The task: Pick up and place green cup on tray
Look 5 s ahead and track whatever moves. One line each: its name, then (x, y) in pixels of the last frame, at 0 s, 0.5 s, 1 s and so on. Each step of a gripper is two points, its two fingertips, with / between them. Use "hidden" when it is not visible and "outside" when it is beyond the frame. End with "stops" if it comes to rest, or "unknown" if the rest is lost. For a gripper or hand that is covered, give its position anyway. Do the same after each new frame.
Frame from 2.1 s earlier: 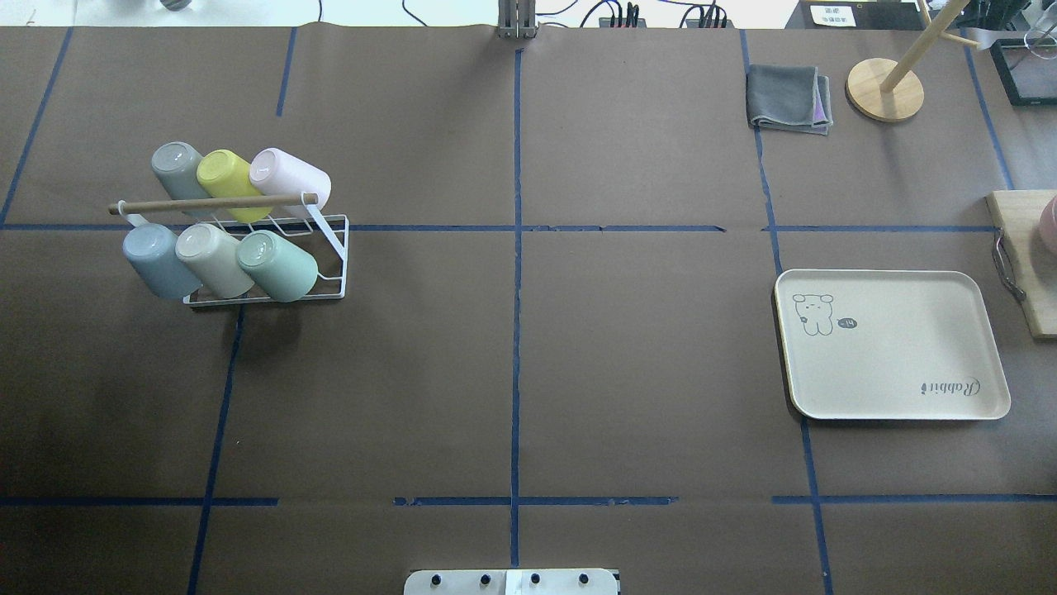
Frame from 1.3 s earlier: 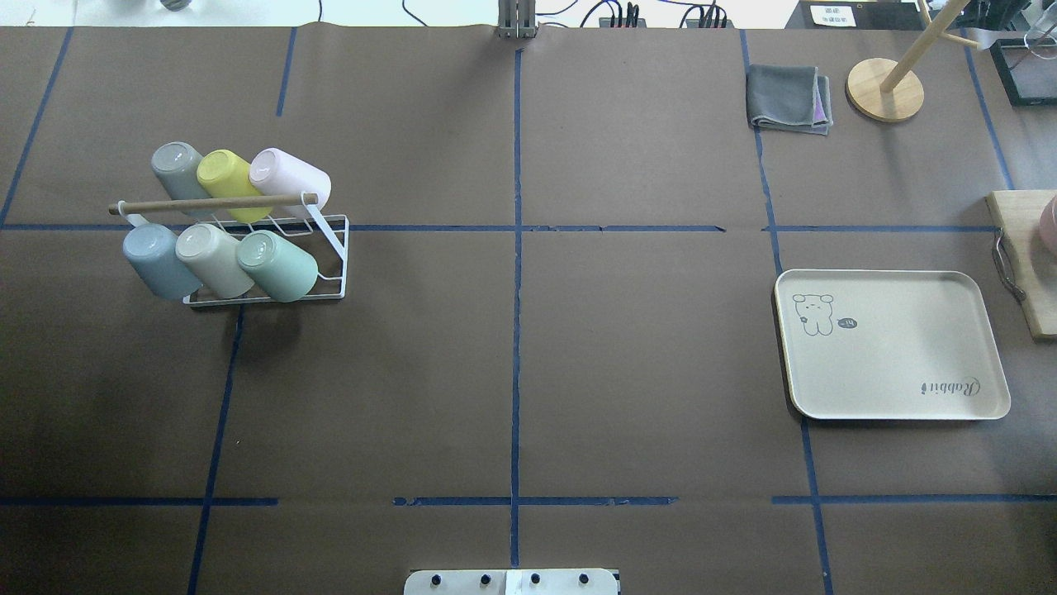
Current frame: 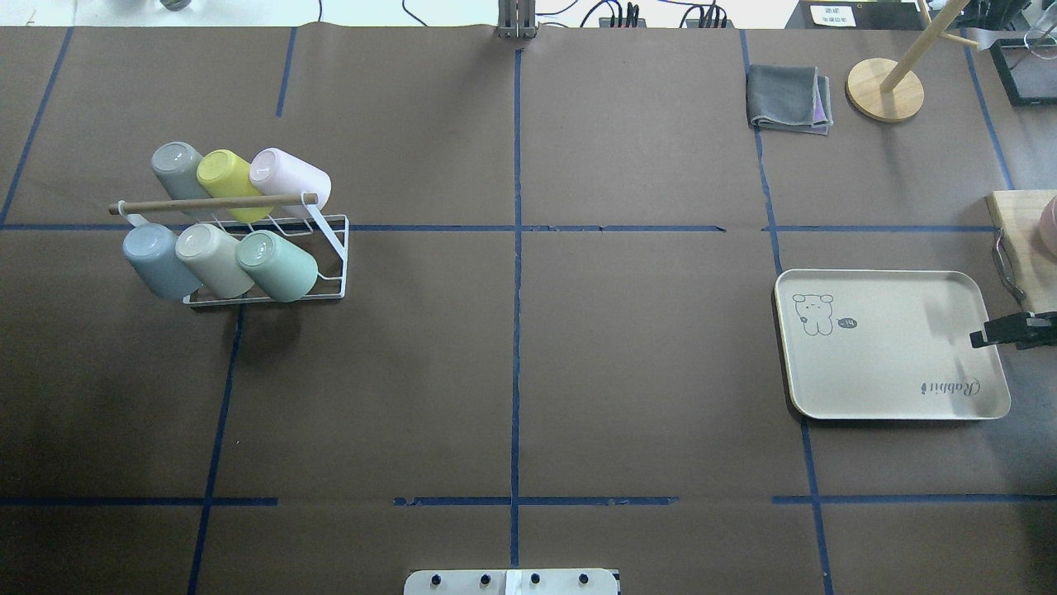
cream rabbit tray: (890, 344) (890, 344) (890, 346) (853, 328) (804, 303) (722, 283) (595, 293) (527, 331) (517, 350) stops
robot's right gripper: (966, 344)/(1008, 345) (967, 351)/(1002, 352) (977, 353)/(990, 353) (976, 351)/(978, 351) (928, 321)/(930, 321) (809, 282)/(811, 283) (699, 293)/(702, 294) (628, 342)/(631, 342) (621, 362)/(623, 363) (620, 357)/(635, 358) (646, 307)/(674, 312)

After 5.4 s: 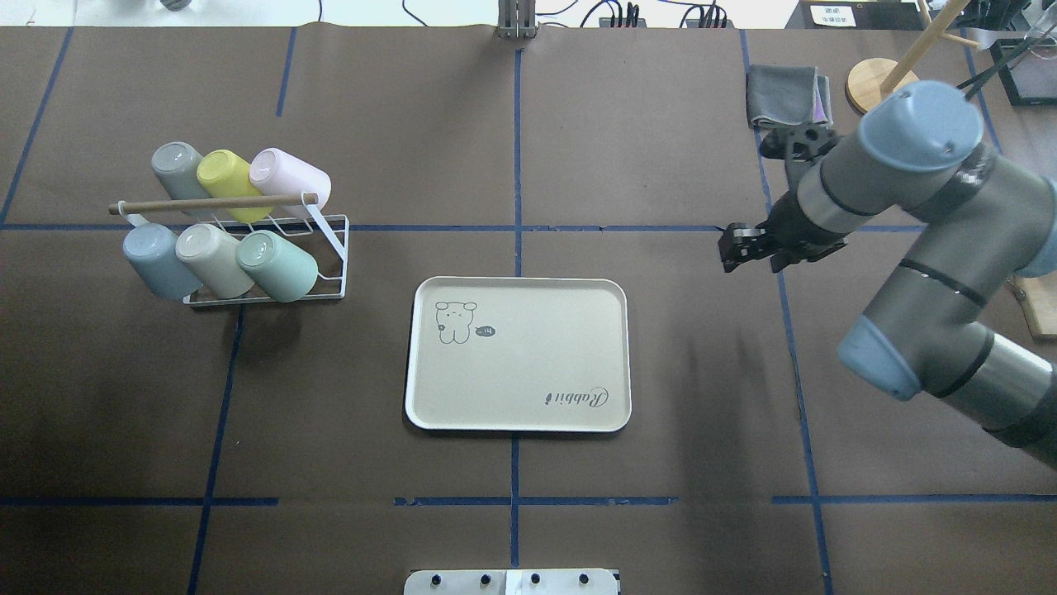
robot's left gripper: outside outside outside outside outside outside outside (39, 94)/(78, 162) (95, 101)/(124, 182) (138, 132)/(139, 218) (174, 182)/(151, 263)
robot's right gripper: (745, 263)/(789, 261) (958, 255)/(1014, 235) outside outside stops

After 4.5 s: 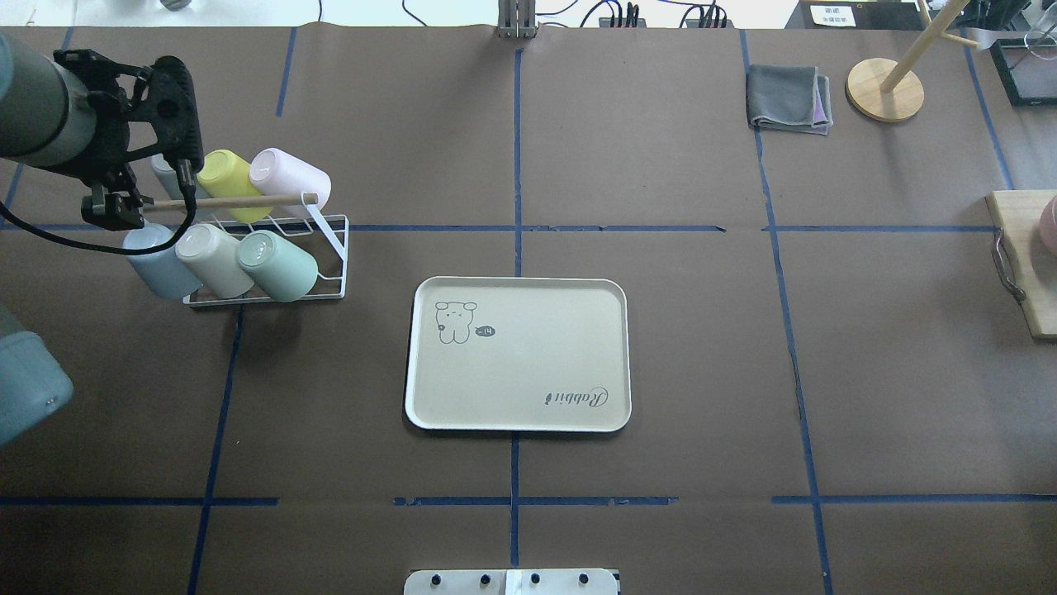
robot's left gripper: (137, 129)/(139, 214) (171, 180)/(150, 261) (208, 202)/(166, 272) (245, 214)/(199, 277) (266, 217)/(225, 278) (272, 219)/(233, 277) (275, 224)/(239, 282) (280, 236)/(247, 293) (284, 245)/(253, 301) (286, 244)/(257, 299) (280, 246)/(260, 288)

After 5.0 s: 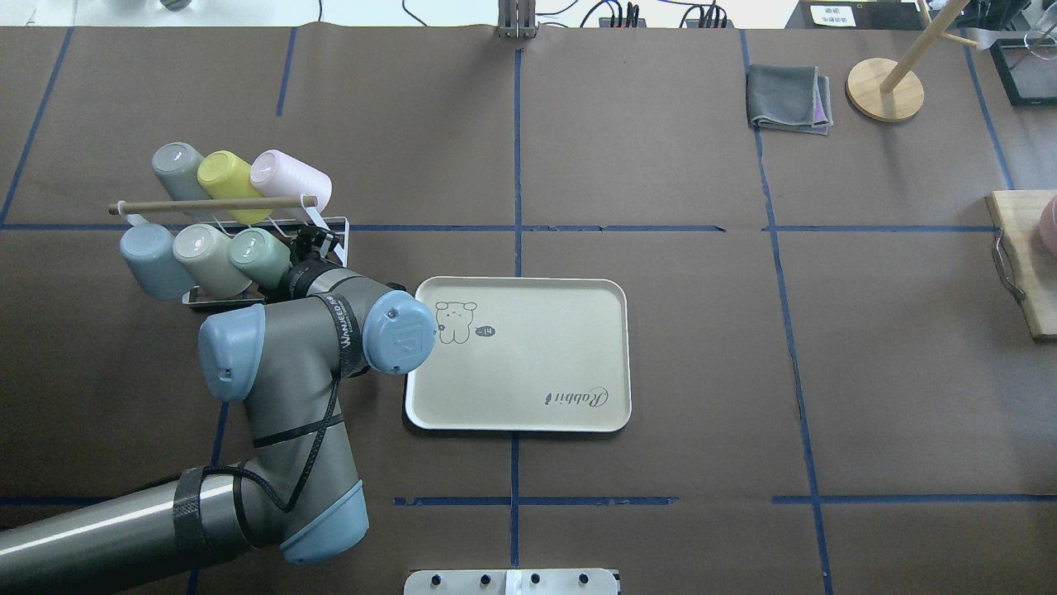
green cup: (269, 261) (257, 249) (231, 236) (191, 199) (173, 192) hidden hidden hidden (469, 238) (488, 266) (509, 290)
robot's left gripper: (280, 245)/(260, 287) (273, 232)/(254, 276) (254, 222)/(232, 269) (230, 186)/(208, 239) (236, 174)/(233, 237) (287, 163)/(309, 231) (352, 167)/(393, 225) (436, 190)/(482, 227) (459, 214)/(503, 246) (479, 241)/(520, 273) (503, 273)/(541, 307)

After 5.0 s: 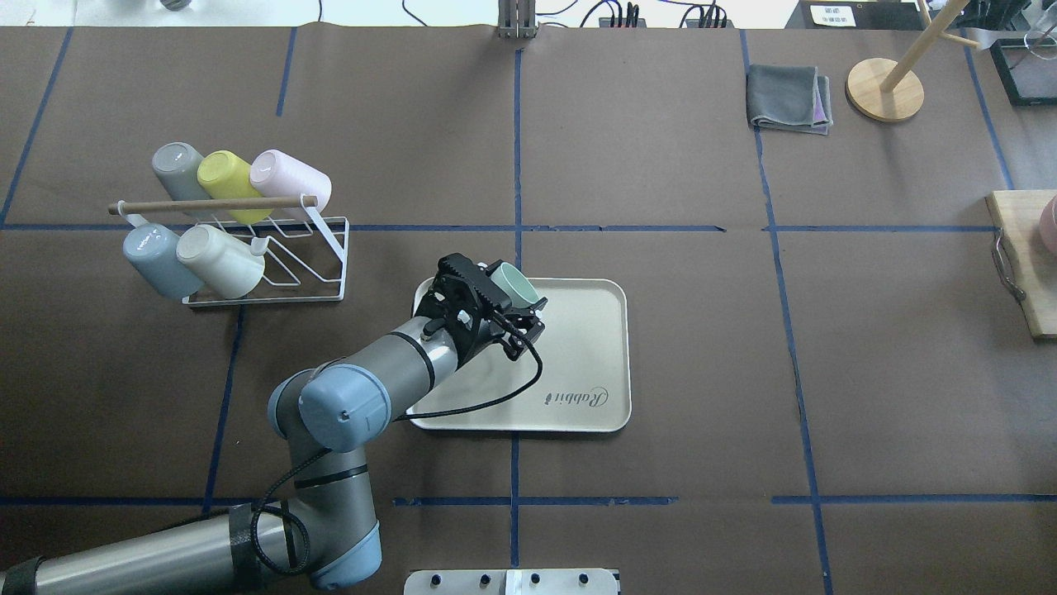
green cup: (510, 291) (517, 312) (513, 330) (506, 336) stops
robot's left gripper: (505, 275)/(542, 309) (513, 291)/(553, 327) (508, 292)/(550, 330) (508, 290)/(550, 328) (515, 273)/(560, 318) (481, 233)/(527, 287) (417, 189)/(460, 253) (293, 155)/(332, 222) (114, 88)/(156, 159) outside outside

